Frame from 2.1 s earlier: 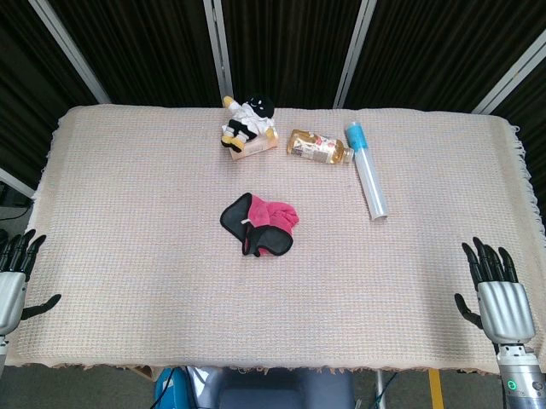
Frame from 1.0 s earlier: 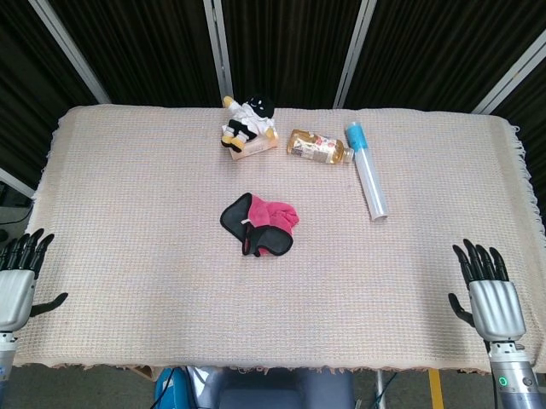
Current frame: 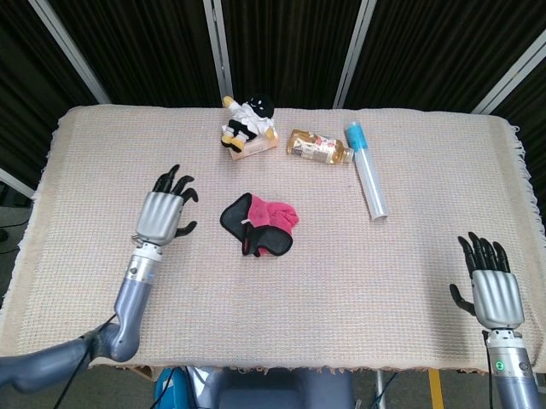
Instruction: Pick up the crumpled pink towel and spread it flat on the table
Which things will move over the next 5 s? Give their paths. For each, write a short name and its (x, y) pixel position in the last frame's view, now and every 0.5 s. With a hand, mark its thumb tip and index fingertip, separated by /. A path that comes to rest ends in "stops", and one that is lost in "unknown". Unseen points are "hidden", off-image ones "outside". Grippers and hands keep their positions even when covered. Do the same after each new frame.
pink and black towel: (260, 224) (260, 224) (260, 224) (262, 224) (273, 221) (305, 201) (333, 176) (303, 166) (297, 189) (324, 206) (343, 214)
left robot hand: (196, 222)/(197, 201) (251, 226)/(254, 216) (259, 224)/(262, 218) (255, 222)/(255, 217) (278, 203)/(272, 195) (332, 160)/(330, 153) (352, 135)/(354, 127) (324, 139)/(325, 132) (321, 171)/(322, 164) (361, 184)/(361, 176) (358, 183)/(358, 176)
right robot hand: (451, 285)/(459, 237) (458, 285)/(468, 237) (456, 286)/(466, 237) (453, 286)/(462, 238) (449, 285)/(459, 237) (442, 274)/(453, 227) (439, 267)/(451, 220) (438, 267)/(449, 219) (427, 265)/(439, 217) (396, 261)/(406, 213) (381, 263)/(391, 216)

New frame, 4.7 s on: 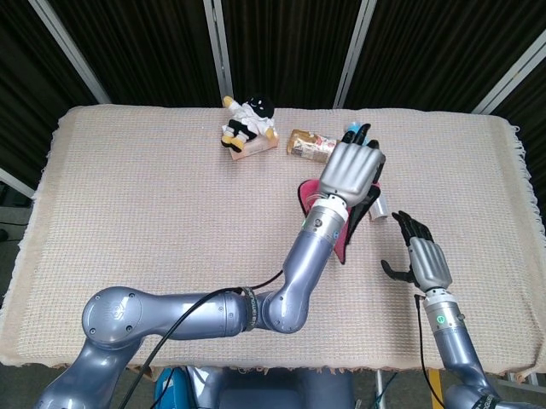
left robot hand: (377, 188)/(376, 180) (346, 180)/(346, 173) (341, 181)/(340, 174) (360, 183)/(358, 175) (367, 181)/(365, 174) (365, 181)/(363, 174) (363, 182)/(361, 175) (367, 183)/(366, 176) (367, 183)/(365, 176) (353, 177)/(352, 170) (338, 169)/(337, 162)
right robot hand: (382, 261)/(392, 213) (381, 264)/(391, 217) (366, 267)/(374, 221) (355, 263)/(362, 224) (344, 259)/(356, 224) (343, 253)/(360, 215) (346, 246)/(369, 205) (341, 251)/(366, 211) (341, 247)/(367, 208) (350, 242)/(379, 201) (361, 240)/(386, 204)

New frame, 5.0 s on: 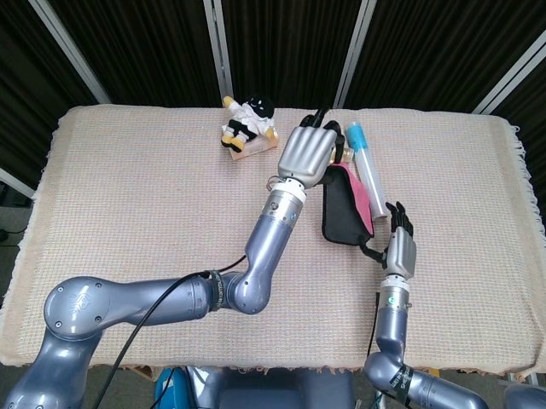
pink and black towel: (346, 206) (346, 207) (338, 201) (335, 201) (334, 203) (329, 201) (317, 193) (313, 193) (314, 166) (317, 161) (310, 192)
left robot hand: (338, 169)/(337, 162) (341, 175)/(340, 168) (338, 172)/(338, 165) (336, 172)/(336, 166) (334, 173)/(334, 166) (321, 169)/(320, 162) (275, 163)/(274, 155) (254, 162)/(253, 154) (263, 141)/(262, 132) (271, 152)/(271, 143) (263, 201)/(262, 193)
right robot hand: (361, 240)/(386, 204) (364, 241)/(381, 202) (372, 231)/(379, 207) (371, 229)/(372, 218) (369, 229)/(368, 224) (373, 216)/(372, 211) (380, 187)/(379, 180) (364, 173)/(363, 163) (360, 142)/(360, 131) (362, 151)/(363, 141) (361, 199)/(360, 191)

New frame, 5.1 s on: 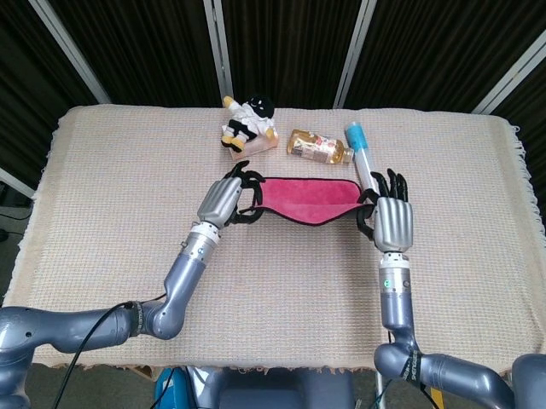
pink and black towel: (308, 199) (306, 217) (299, 231) (296, 236) (296, 236) (296, 236) (296, 236) (296, 236) (292, 235) stops
left robot hand: (260, 212)/(259, 204) (254, 248)/(253, 241) (240, 274)/(243, 259) (216, 293)/(229, 252) (200, 271)/(213, 243) (213, 248)/(232, 217) (239, 239)/(256, 209) (253, 237)/(272, 207) (242, 234)/(260, 203) (238, 232)/(256, 201) (241, 237)/(259, 191)
right robot hand: (361, 210)/(359, 202) (357, 246)/(354, 238) (355, 272)/(352, 251) (364, 292)/(367, 251) (376, 294)/(380, 252) (382, 286)/(389, 244) (388, 279)/(398, 238) (388, 279)/(398, 238) (387, 280)/(397, 238) (386, 280)/(396, 238) (390, 278)/(399, 237)

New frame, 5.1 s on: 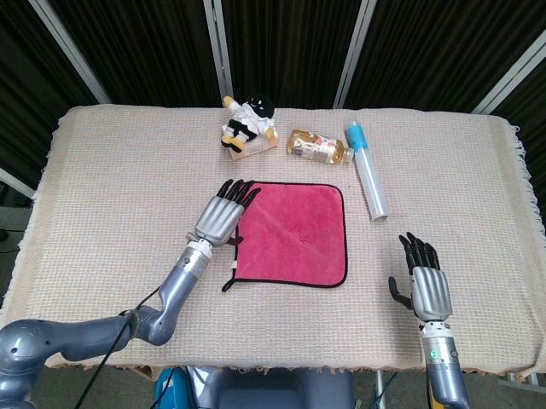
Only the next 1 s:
left robot hand: (242, 239)/(260, 189) (147, 271)/(147, 213) (76, 302)/(61, 243)
right robot hand: (391, 277)/(399, 236) (408, 285)/(411, 238) (423, 294)/(432, 244)

